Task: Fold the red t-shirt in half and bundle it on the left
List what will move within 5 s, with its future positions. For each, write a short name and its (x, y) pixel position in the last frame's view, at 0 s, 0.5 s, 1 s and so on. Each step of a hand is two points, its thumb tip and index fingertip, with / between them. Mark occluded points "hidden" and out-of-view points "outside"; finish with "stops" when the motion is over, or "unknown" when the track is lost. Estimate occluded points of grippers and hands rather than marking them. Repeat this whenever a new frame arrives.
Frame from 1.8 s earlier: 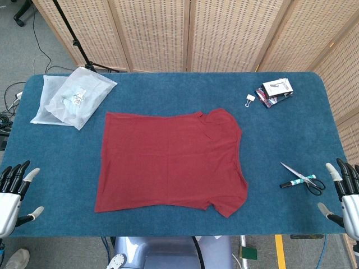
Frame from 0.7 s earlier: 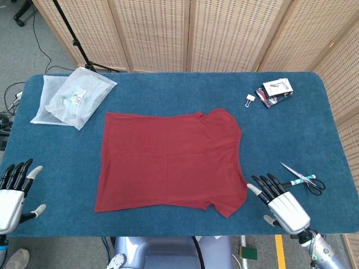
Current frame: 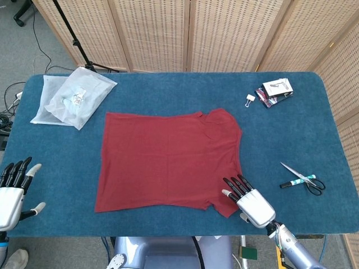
left robot hand: (44, 203)/(40, 165) (45, 203)/(41, 165) (45, 203)/(41, 165) (48, 204)/(47, 166) (61, 209)/(66, 177) (79, 214)/(88, 191) (91, 214)/(99, 195) (97, 214)/(105, 195) (98, 211)/(106, 194) (99, 208)/(107, 194) (101, 209)/(106, 199)
right robot hand: (241, 215)/(223, 191) (235, 212)/(218, 190) (230, 209)/(217, 192) (230, 206)/(220, 196) (228, 204)/(221, 199) (228, 205)/(221, 200) (230, 204)/(222, 198) stops

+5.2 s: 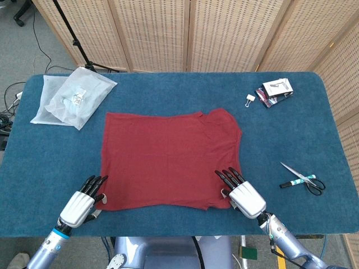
red t-shirt: (172, 161) (172, 161) (172, 165) (171, 181) (171, 201) (171, 211) (171, 207) (172, 195) (173, 189) (173, 187) (173, 184)
left robot hand: (101, 209)/(105, 202) (101, 208)/(105, 203) (100, 215)/(104, 210) (93, 230)/(99, 226) (87, 251)/(93, 246) (82, 260)/(89, 256) (85, 249)/(90, 244) (94, 215)/(99, 211) (102, 184)/(107, 180) (108, 174)/(112, 170) (106, 168)/(109, 165)
right robot hand: (231, 202)/(224, 197) (230, 202)/(223, 197) (229, 211)/(222, 206) (232, 228)/(223, 224) (237, 254)/(228, 251) (241, 265)/(232, 262) (242, 250)/(233, 247) (239, 217)/(231, 212) (235, 191)/(228, 183) (231, 173)/(225, 165) (233, 163)/(227, 156)

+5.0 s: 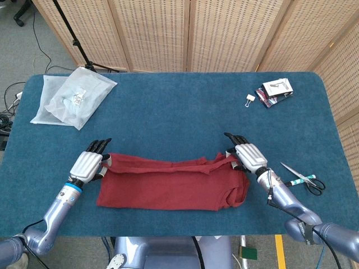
left robot hand: (106, 168)/(109, 165) (107, 164)/(113, 156) (106, 162)/(112, 145) (103, 161)/(109, 139) (96, 159)/(103, 136) (90, 155)/(97, 132) (101, 159)/(109, 143) (109, 161)/(114, 151) (112, 160)/(116, 151) (113, 160)/(117, 153) (114, 161)/(116, 156)
right robot hand: (233, 163)/(227, 156) (236, 161)/(231, 155) (238, 160)/(232, 154) (245, 174)/(237, 141) (262, 173)/(258, 136) (282, 186)/(283, 145) (286, 194)/(286, 153) stops

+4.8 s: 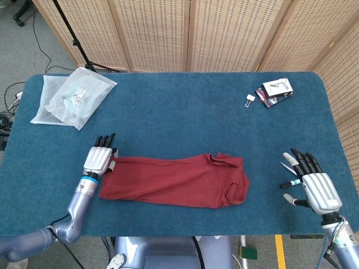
red t-shirt: (174, 180) (174, 180) (172, 179) (143, 169) (106, 158) (90, 154) (90, 153) (102, 153) (109, 155) (113, 156) (115, 156)
left robot hand: (114, 161)/(116, 156) (113, 160)/(116, 155) (107, 156)/(110, 151) (76, 146)/(78, 141) (34, 132)/(35, 127) (20, 127)/(21, 122) (36, 127)/(38, 122) (72, 129)/(75, 124) (104, 133)/(107, 129) (121, 137)/(125, 133) (131, 148)/(138, 127)

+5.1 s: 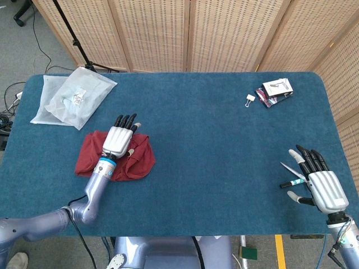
left robot hand: (133, 150)/(140, 125) (121, 143)/(126, 109) (86, 141)/(90, 110) (87, 148)/(93, 125) (92, 146)/(99, 126) (94, 146)/(101, 132) (94, 145)/(98, 140) (97, 146)/(102, 142) (106, 155)/(113, 152) (114, 165)/(122, 160) (119, 172)/(126, 170)
right robot hand: (288, 192)/(290, 151) (287, 194)/(288, 152) (284, 195)/(283, 154) (284, 194)/(283, 154) (284, 195)/(283, 154) (284, 195)/(283, 154) (284, 195)/(282, 154) (284, 195)/(283, 154) (283, 196)/(282, 155) (282, 197)/(279, 156) (281, 198)/(277, 158)

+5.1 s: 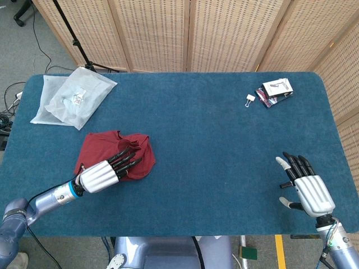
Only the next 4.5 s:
left robot hand: (119, 173)/(127, 172) (117, 175)/(138, 166) (100, 153)/(115, 129) (109, 148)/(126, 123) (123, 152)/(142, 129) (136, 160)/(157, 138) (140, 162)/(162, 140) (139, 158)/(159, 136) (119, 150)/(129, 122) (73, 158)/(70, 121)

